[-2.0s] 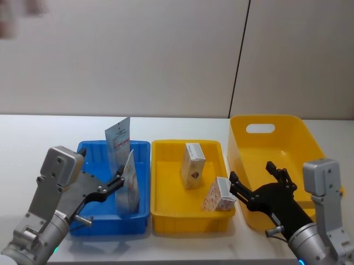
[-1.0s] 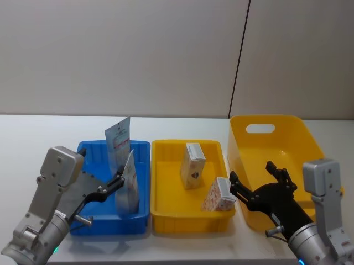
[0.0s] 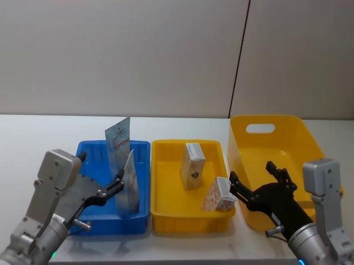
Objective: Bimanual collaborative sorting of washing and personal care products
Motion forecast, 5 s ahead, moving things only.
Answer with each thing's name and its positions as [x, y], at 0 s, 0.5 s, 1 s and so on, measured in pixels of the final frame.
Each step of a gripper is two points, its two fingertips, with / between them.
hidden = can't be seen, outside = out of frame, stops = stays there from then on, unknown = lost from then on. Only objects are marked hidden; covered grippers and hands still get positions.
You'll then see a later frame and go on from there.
light blue cleanser tube: [128, 188] [128, 188] [128, 188] [128, 188] [128, 188] [129, 186] [130, 185] [128, 181] [122, 166] [135, 154] [148, 142]
robot's left gripper: [86, 154]/[121, 172] [90, 174]/[125, 191] [101, 188]/[134, 204] [109, 184]/[140, 198] [118, 176]/[147, 189] [124, 173]/[149, 184] [131, 174]/[144, 180] [131, 173]/[141, 178] [117, 148]/[126, 152] [122, 125]/[130, 129] [143, 122]/[150, 127]

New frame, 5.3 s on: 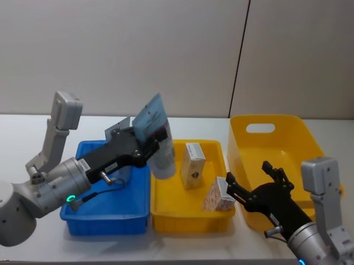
light blue cleanser tube: [156, 135] [166, 139] [173, 141] [174, 142] [174, 142] [174, 142] [178, 140] [221, 122] [267, 113] [311, 122] [320, 142]
robot's left gripper: [159, 126]/[165, 131] [173, 130]/[178, 136] [177, 132]/[182, 137] [178, 132]/[183, 138] [178, 132]/[183, 138] [178, 131]/[184, 138] [175, 126]/[190, 143] [172, 124]/[192, 147] stops
robot's right gripper: [228, 174]/[263, 162] [208, 178]/[241, 161] [182, 179]/[213, 154] [164, 176]/[193, 147] [157, 168]/[179, 146] [159, 162]/[172, 148] [172, 157]/[182, 148] [209, 136]/[219, 129] [260, 120]/[271, 115] [305, 135]/[317, 132] [320, 153]/[332, 151]

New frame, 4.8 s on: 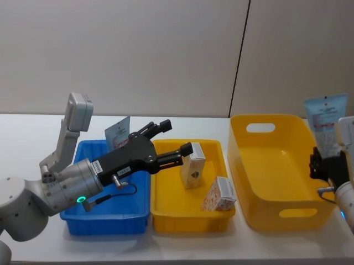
light blue cleanser tube: [327, 134] [309, 154] [290, 175] [286, 179] stops
robot's left gripper: [172, 124]/[192, 147] [172, 124]/[192, 147] [172, 124]/[192, 147] [172, 124]/[192, 147] [171, 124]/[192, 147] [159, 133]/[183, 155] [142, 141]/[169, 162] [123, 147]/[153, 166] [101, 149]/[134, 168] [86, 150]/[122, 168] [86, 150]/[121, 168]
robot's right gripper: [317, 148]/[329, 146] [319, 158]/[339, 156] [312, 162]/[350, 158] [312, 161]/[351, 157] [313, 137]/[353, 137] [312, 123]/[351, 124] [273, 141]/[310, 136] [237, 168]/[273, 158] [232, 173]/[267, 162] [233, 175]/[268, 165] [238, 188]/[272, 177]

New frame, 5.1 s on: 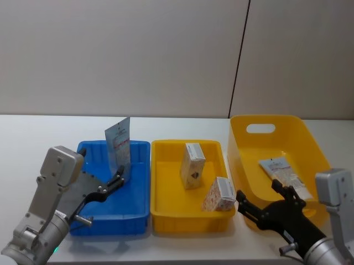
white carton with orange pattern: [219, 196] [219, 196] [219, 196] [219, 196] [219, 196] [219, 196] [219, 196] [217, 196] [213, 196] [209, 187] [210, 150]
robot's right gripper: [238, 192]/[273, 180] [237, 214]/[270, 201] [230, 224]/[263, 211] [219, 222]/[251, 212] [215, 215]/[248, 207] [210, 206]/[242, 199] [201, 203]/[233, 195] [201, 201]/[227, 194] [208, 199]/[219, 196] [208, 188]/[215, 186] [208, 151]/[216, 150]

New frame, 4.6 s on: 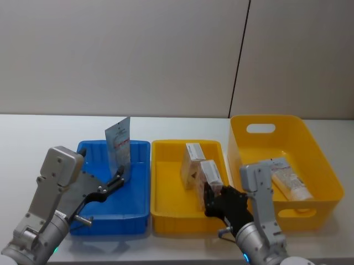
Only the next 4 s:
white carton with orange pattern: [209, 184] [211, 142] [250, 104] [268, 119] [287, 134] [292, 155] [280, 186] [277, 193] [277, 193]
robot's right gripper: [207, 183]/[214, 181] [212, 139]/[220, 137] [253, 102]/[261, 102] [291, 110]/[301, 110] [297, 132]/[306, 132] [291, 142]/[308, 141] [282, 146]/[316, 143] [279, 131]/[316, 131] [277, 108]/[315, 110]

